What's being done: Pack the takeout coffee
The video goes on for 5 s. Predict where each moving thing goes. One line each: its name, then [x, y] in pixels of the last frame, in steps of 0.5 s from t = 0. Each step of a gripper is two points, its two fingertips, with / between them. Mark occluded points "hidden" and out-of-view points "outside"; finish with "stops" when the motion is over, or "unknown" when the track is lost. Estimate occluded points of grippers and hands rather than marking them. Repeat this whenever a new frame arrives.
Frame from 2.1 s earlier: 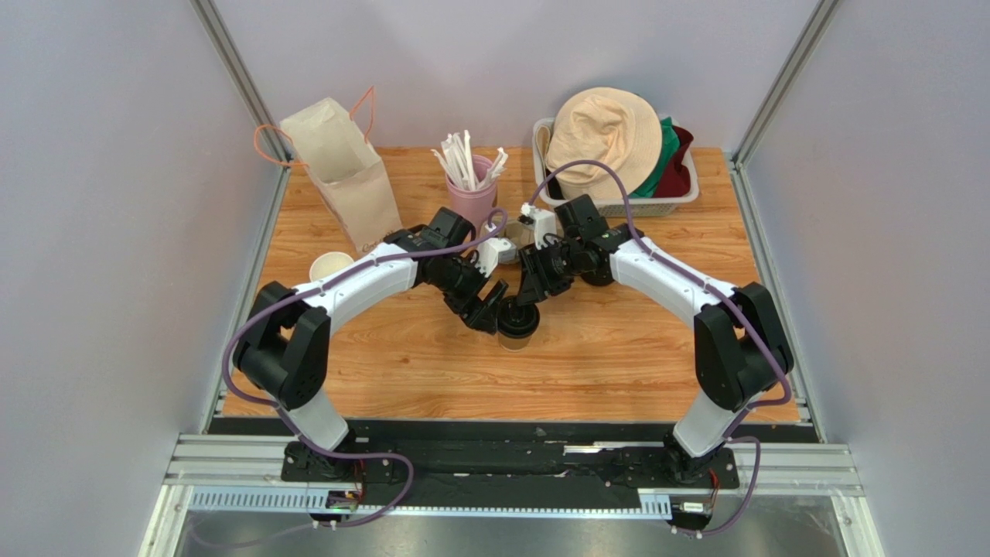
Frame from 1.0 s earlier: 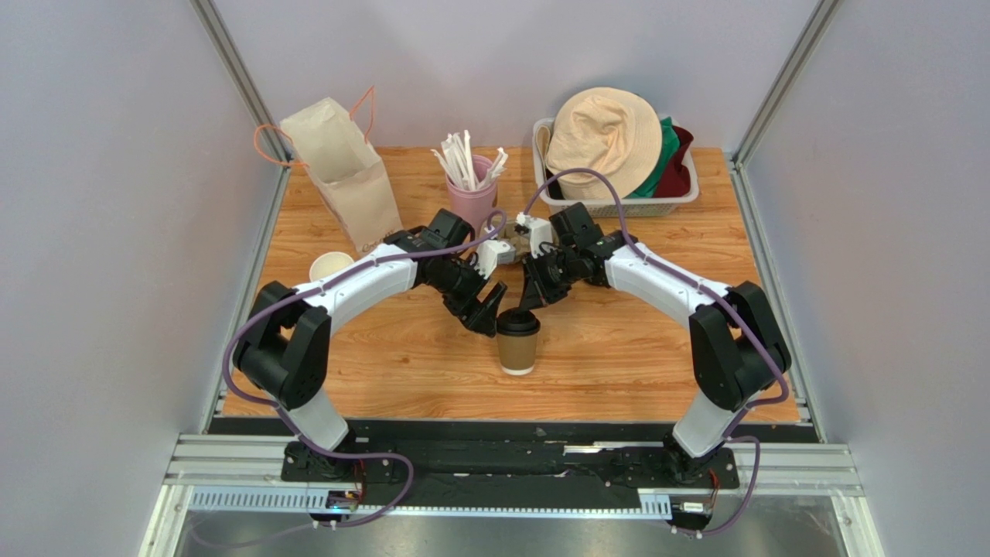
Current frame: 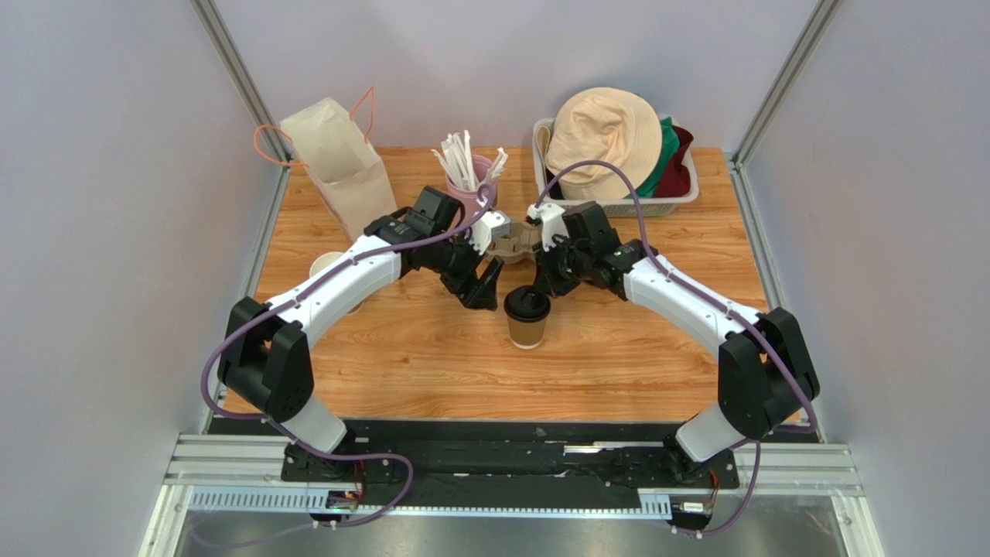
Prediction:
brown coffee cup with black lid: [527, 316] [538, 297] [541, 303] [546, 308] stops
robot's left gripper: [478, 286]/[496, 308] [477, 280]/[496, 303] [480, 279]/[499, 302] [485, 271]/[505, 293] [499, 283]/[517, 306] [506, 290]/[525, 312] [514, 295]/[533, 315] stops
robot's right gripper: [535, 288]/[535, 288] [550, 274]/[550, 274] [551, 279]/[551, 279] [549, 288]/[556, 283] [549, 294]/[558, 286] [550, 294]/[558, 287] [557, 285]/[572, 274] [550, 299]/[566, 288] stops

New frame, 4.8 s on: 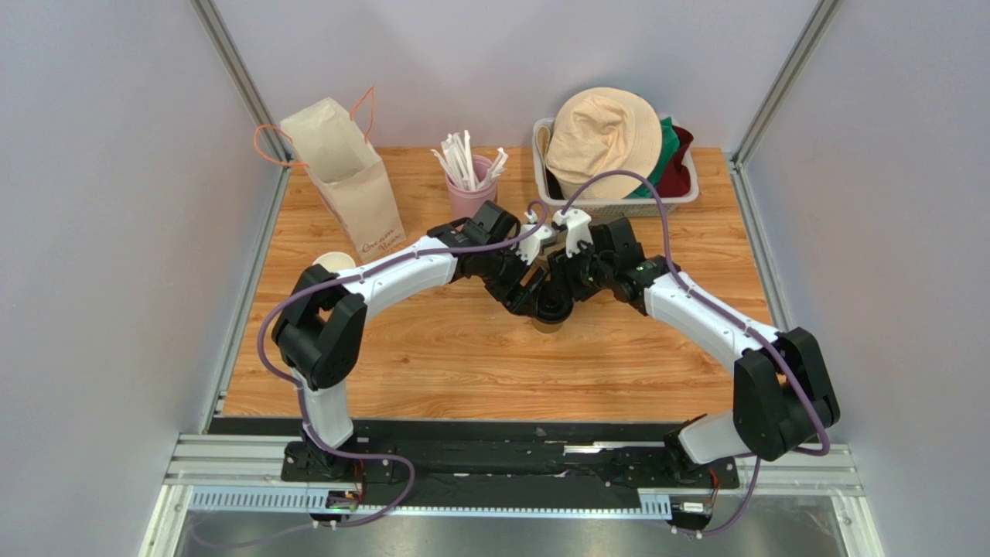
robot's left gripper: [516, 297]/[535, 316] [515, 290]/[534, 310] [508, 261]/[529, 285] [414, 184]/[448, 213] [396, 183]/[433, 214] [392, 192]/[428, 222] [392, 190]/[429, 220] [424, 192]/[455, 225] [525, 227]/[533, 269] [555, 260]/[554, 297] [558, 267]/[557, 294]
robot's right gripper: [548, 295]/[563, 286] [551, 296]/[565, 287] [554, 267]/[567, 257] [566, 268]/[577, 256] [573, 277]/[578, 265] [552, 293]/[555, 283] [556, 288]/[558, 279] [564, 289]/[569, 279] [621, 288]/[632, 280] [652, 276]/[664, 269] [650, 277]/[662, 270]

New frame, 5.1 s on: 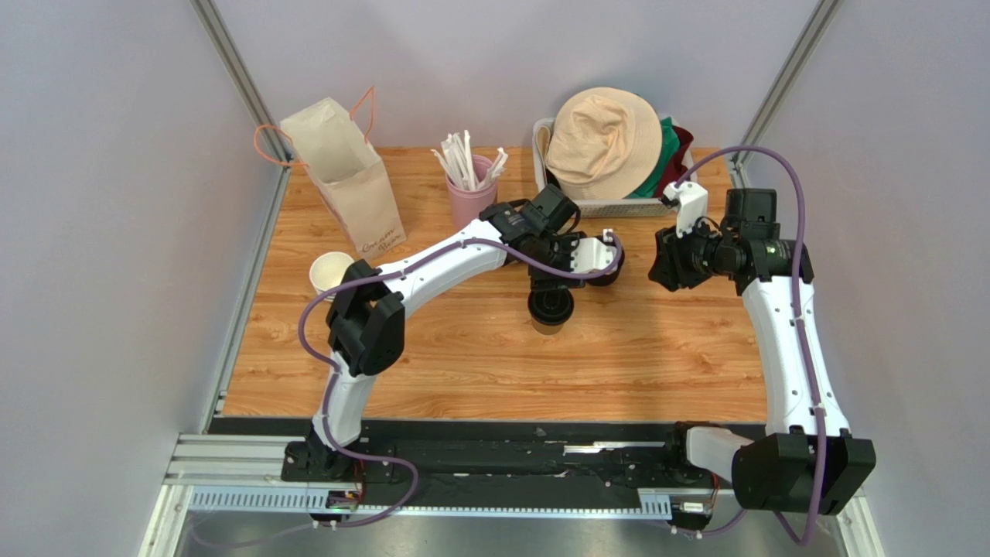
brown coffee cup with black lid: [551, 306] [552, 306] [546, 305] [543, 312] [528, 308] [482, 293] [440, 279] stops
robot's left gripper: [560, 268]/[559, 292] [559, 278]/[558, 288] [550, 284]/[550, 284] [538, 289]/[538, 289] [518, 284]/[518, 284] [456, 248]/[456, 248] [425, 261]/[425, 261] [428, 259]/[428, 259] [424, 259]/[443, 261] [416, 243]/[451, 248] [298, 183]/[347, 177]
robot's right gripper: [650, 276]/[662, 269] [649, 278]/[661, 271] [648, 277]/[661, 271] [648, 277]/[660, 271] [648, 276]/[660, 269] [647, 278]/[659, 271] [646, 278]/[658, 271] [645, 278]/[657, 272] [644, 278]/[656, 272] [585, 274]/[597, 263] [473, 242]/[487, 233]

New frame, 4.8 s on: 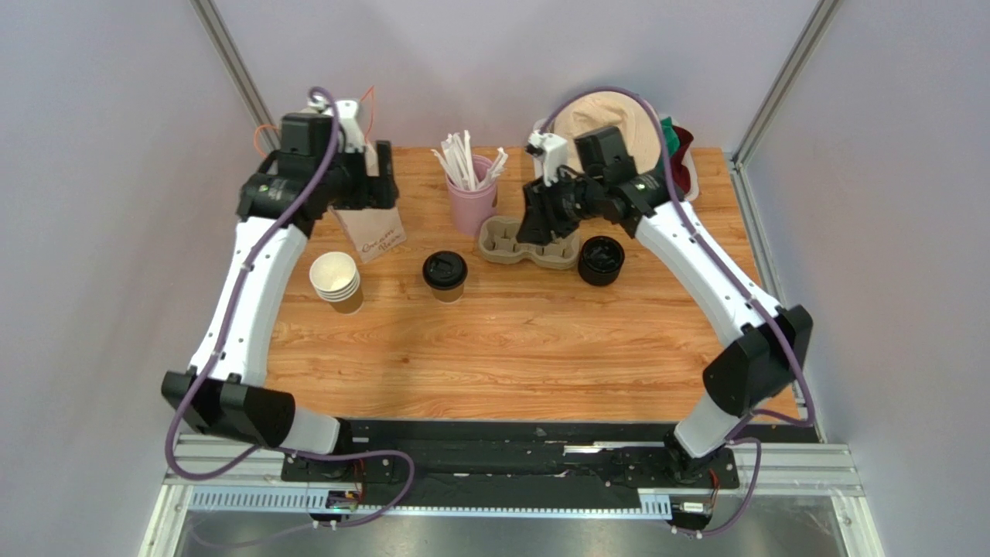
brown coffee cup with black lid: [445, 275] [445, 275] [445, 275] [445, 275] [447, 274] [452, 271] [457, 268] [468, 249] [509, 225] [566, 196] [576, 195]
robot's left gripper: [351, 192]/[397, 193] [254, 205]/[304, 193] [251, 217]/[303, 205] [252, 218]/[303, 205] [252, 218]/[303, 206] [253, 218]/[303, 206] [254, 218]/[304, 207] [258, 156]/[312, 174] [312, 151]/[349, 181] [327, 165]/[355, 194] [346, 185]/[355, 195]
robot's right gripper: [517, 240]/[530, 230] [420, 268]/[436, 257] [426, 258]/[442, 251] [421, 262]/[436, 256] [427, 262]/[438, 258] [431, 261]/[434, 259] [441, 268]/[444, 266] [457, 249]/[459, 248] [514, 217]/[515, 216] [570, 199]/[572, 198] [580, 199]/[581, 198]

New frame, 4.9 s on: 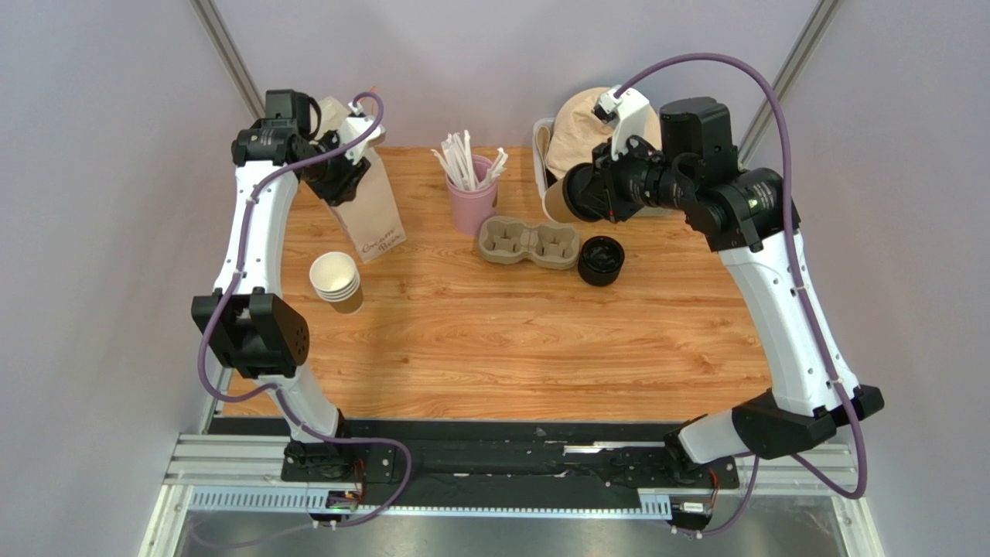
brown coffee cup with black lid: [575, 195] [580, 193] [593, 188] [603, 181] [610, 178] [615, 178] [619, 182] [626, 182] [653, 176] [664, 173] [617, 189]
paper bag with orange handles: [348, 181] [362, 209] [396, 233] [421, 240] [422, 240] [425, 242] [430, 246] [461, 257] [506, 275] stops
robot's left gripper: [344, 185]/[355, 198] [377, 199]/[380, 202] [433, 217]/[435, 219] [472, 219]/[473, 221] [463, 173]/[484, 200] [454, 216]/[472, 240] [460, 235]/[462, 238] [505, 238]/[505, 238] [560, 251]/[574, 274] [529, 171]/[556, 211] [429, 166]/[462, 193]
robot's right gripper: [579, 198]/[580, 197] [584, 196]/[585, 195] [595, 190]/[597, 189] [610, 185]/[611, 184] [616, 183]/[618, 182] [624, 186]/[625, 185] [626, 188]/[628, 187] [630, 187]/[632, 186] [662, 181]/[664, 180] [672, 178]/[674, 177] [633, 194]/[634, 193]

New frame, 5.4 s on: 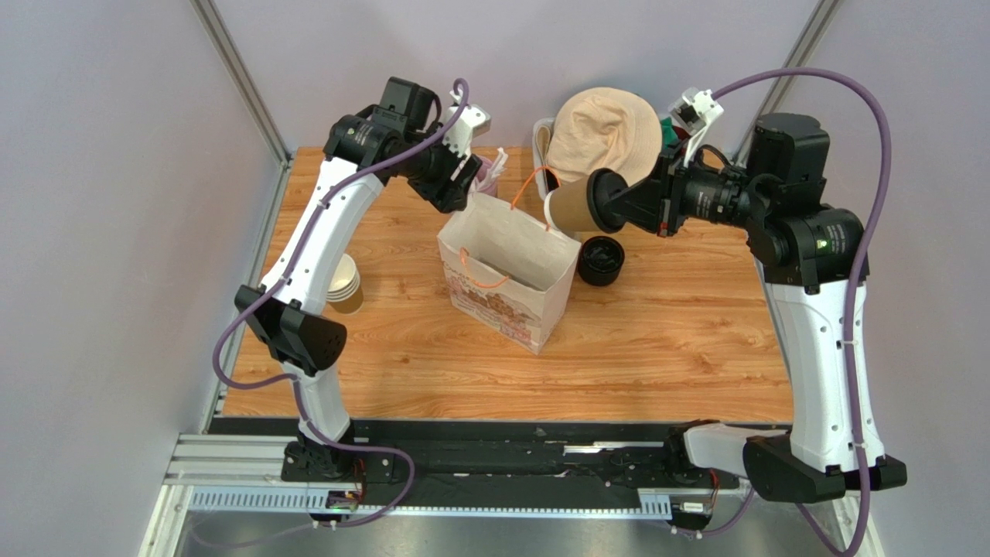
brown coffee cup with black lid: [586, 204] [568, 211] [547, 222] [539, 200] [508, 204] [507, 217] [511, 227] [510, 236] [512, 243] [515, 253] [515, 254]
paper bag with orange handles: [507, 272] [507, 272] [501, 274] [474, 266] [479, 270] stops
robot's left gripper: [444, 186]/[466, 207] [450, 200]/[465, 214] [450, 225]/[450, 225] [417, 226]/[417, 226] [419, 236]/[426, 239] [408, 209]/[422, 216] [439, 194]/[452, 207] [444, 200]/[454, 214] [442, 206]/[451, 218] [447, 218]/[449, 222] [446, 216]/[454, 223]
robot's right gripper: [606, 205]/[607, 204] [587, 212]/[588, 211] [556, 222]/[557, 221] [544, 201]/[545, 200] [506, 211]/[507, 210] [498, 225]/[499, 224] [508, 227]/[509, 226] [500, 236]/[501, 235] [498, 244]/[499, 243] [503, 258]/[504, 257] [502, 259]/[503, 258]

